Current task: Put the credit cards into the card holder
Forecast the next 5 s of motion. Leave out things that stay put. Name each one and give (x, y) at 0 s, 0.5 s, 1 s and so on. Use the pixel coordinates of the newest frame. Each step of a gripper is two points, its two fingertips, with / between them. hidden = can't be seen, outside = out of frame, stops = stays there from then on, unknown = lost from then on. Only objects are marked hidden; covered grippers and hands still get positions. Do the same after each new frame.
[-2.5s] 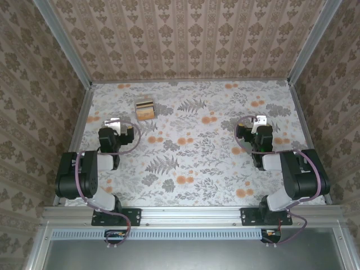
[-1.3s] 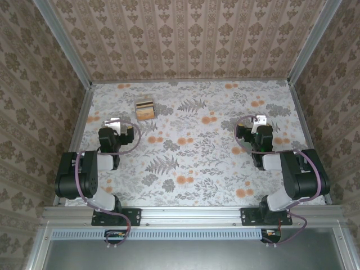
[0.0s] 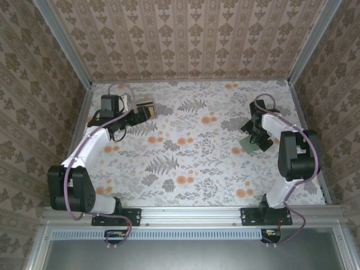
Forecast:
green card holder wallet: (250, 145) (236, 140) (200, 149) (199, 148) (197, 148) (192, 148) (189, 147) (188, 147) (190, 142) (188, 142) (187, 146)
robot's left gripper: (132, 119)/(148, 113) (139, 124)/(155, 119) (151, 133)/(165, 128) (171, 142)/(179, 138) (182, 151)/(188, 148) (185, 151)/(189, 149) (175, 151)/(182, 148) (181, 152)/(183, 152) (183, 146)/(183, 146) (185, 145)/(185, 145) (182, 149)/(185, 148)
robot's right gripper: (248, 134)/(262, 147) (232, 135)/(245, 142) (193, 146)/(207, 147) (197, 139)/(208, 142) (198, 146)/(208, 149) (195, 147)/(201, 151) (194, 145)/(199, 148) (192, 146)/(196, 148) (190, 144)/(196, 146) (190, 142)/(194, 142) (193, 146)/(194, 146)

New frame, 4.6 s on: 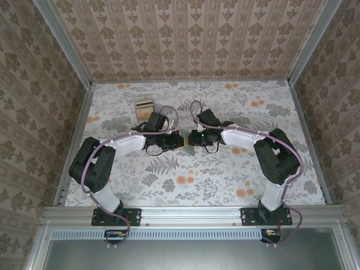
green card holder wallet: (187, 142) (187, 147) (187, 151) (187, 151) (191, 151) (188, 152) (186, 152) (192, 153) (199, 153) (197, 153) (195, 152)
robot's left gripper: (185, 145)/(185, 145) (181, 151)/(186, 148) (180, 153)/(183, 151) (177, 154)/(184, 149) (173, 154)/(180, 149) (170, 149)/(177, 143) (172, 148)/(178, 144) (175, 151)/(175, 151) (174, 151)/(178, 149) (181, 150)/(187, 148) (183, 149)/(190, 145)
robot's right gripper: (190, 142)/(193, 142) (194, 148)/(194, 148) (188, 144)/(188, 144) (189, 141)/(189, 142) (195, 143)/(195, 143) (195, 143)/(195, 143) (194, 141)/(194, 141) (197, 146)/(202, 147) (209, 154)/(215, 156) (204, 153)/(211, 156) (193, 151)/(203, 155)

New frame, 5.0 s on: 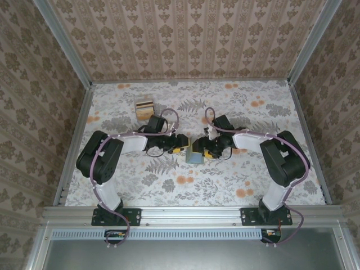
green card holder wallet: (195, 152) (189, 151) (186, 148) (185, 146) (184, 144) (185, 144) (194, 143) (197, 142) stops
robot's left gripper: (183, 149)/(190, 145) (177, 150)/(184, 144) (173, 149)/(179, 145) (174, 154)/(179, 151) (175, 148)/(175, 148) (175, 145)/(175, 145) (183, 146)/(183, 146) stops
robot's right gripper: (192, 151)/(202, 155) (185, 150)/(196, 154) (182, 146)/(193, 151) (180, 144)/(191, 150) (180, 145)/(191, 150) (183, 144)/(193, 149) (194, 144)/(201, 149) (201, 144)/(210, 150) (203, 145)/(210, 149) (203, 145)/(210, 149) (198, 146)/(202, 148)

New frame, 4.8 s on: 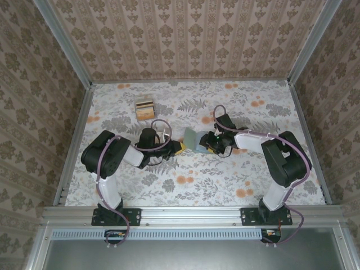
robot's left gripper: (184, 148)/(184, 148) (185, 149)/(185, 149) (184, 151)/(184, 151) (184, 151)/(184, 151) (181, 148)/(184, 144) (177, 137)/(181, 132) (180, 136)/(186, 133) (172, 131)/(175, 128) (186, 127)/(186, 127) (192, 131)/(192, 131) (189, 138)/(189, 138)
robot's right gripper: (201, 145)/(207, 149) (194, 143)/(198, 146) (187, 137)/(193, 142) (184, 136)/(191, 142) (183, 135)/(189, 142) (186, 136)/(191, 142) stops

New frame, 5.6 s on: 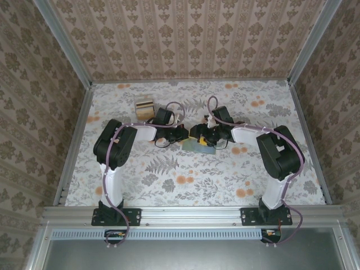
green card holder wallet: (199, 143) (198, 143) (196, 143) (197, 143) (198, 144) (201, 150) stops
clear box of credit cards: (145, 109) (145, 109) (145, 109) (145, 109) (145, 109) (145, 109) (145, 109) (148, 108) (163, 107) (176, 106) (187, 106)
robot's left gripper: (189, 137)/(189, 137) (188, 138)/(188, 138) (182, 129)/(185, 127) (166, 123)/(169, 121) (141, 120)/(145, 117) (134, 122)/(140, 119) (131, 116)/(138, 113) (131, 109)/(140, 105) (145, 112)/(152, 107) (198, 113)/(205, 110) (162, 91)/(174, 87)
robot's right gripper: (190, 136)/(198, 141) (199, 142)/(210, 145) (203, 147)/(215, 147) (195, 142)/(206, 141) (188, 147)/(200, 143) (194, 157)/(206, 150) (195, 138)/(210, 132) (205, 128)/(220, 127) (205, 128)/(221, 128) (214, 117)/(230, 121) (204, 107)/(217, 112)

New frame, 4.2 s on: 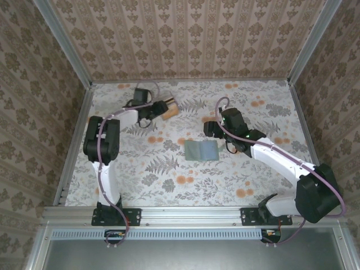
clear box of credit cards: (168, 107) (180, 106) (188, 106) (188, 106) (188, 106) (193, 110) (203, 120) (203, 120) (207, 118) stops
robot's left gripper: (159, 113)/(166, 109) (197, 114)/(204, 111) (157, 91)/(169, 87) (168, 105)/(176, 103) (174, 108)/(178, 107) (179, 112)/(179, 112) (192, 125)/(197, 123) (153, 118)/(158, 114) (134, 127)/(142, 123) (135, 129)/(143, 125) (136, 129)/(144, 125)
robot's right gripper: (208, 125)/(223, 126) (212, 113)/(227, 117) (204, 106)/(217, 111) (209, 112)/(223, 116) (210, 114)/(224, 119) (211, 115)/(225, 119) (206, 113)/(220, 116) (196, 120)/(210, 117) (206, 117)/(217, 114) (209, 112)/(218, 107) (213, 110)/(215, 109)

